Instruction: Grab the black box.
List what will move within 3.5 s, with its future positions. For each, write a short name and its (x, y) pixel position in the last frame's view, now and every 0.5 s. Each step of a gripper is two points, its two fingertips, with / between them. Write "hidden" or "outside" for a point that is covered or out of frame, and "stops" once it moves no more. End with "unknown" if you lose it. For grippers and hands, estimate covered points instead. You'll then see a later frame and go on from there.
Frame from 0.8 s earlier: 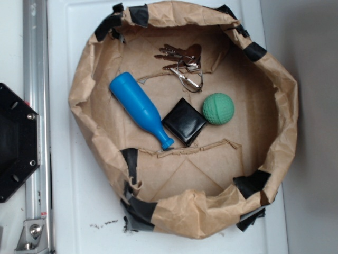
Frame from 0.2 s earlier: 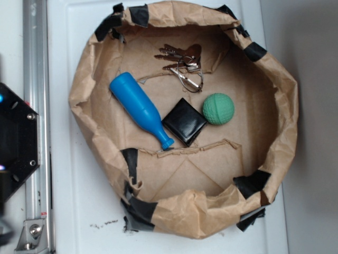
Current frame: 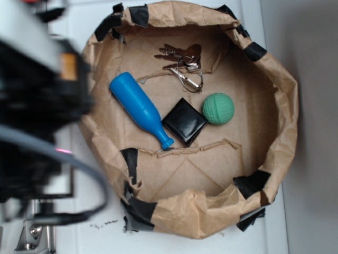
blue plastic bottle: (139, 109) (139, 109) (139, 109) (139, 109) (139, 109) (132, 96) (143, 93) (136, 90)
green ball: (218, 109) (218, 109) (218, 109) hidden hidden (199, 120) (199, 119) hidden
robot gripper: (13, 108)/(53, 139) (141, 80)/(178, 109) (172, 77)/(209, 106) (179, 81)/(215, 110) (186, 86)/(221, 114) (155, 113)/(189, 142) (156, 124)/(190, 153) (170, 98)/(203, 127)

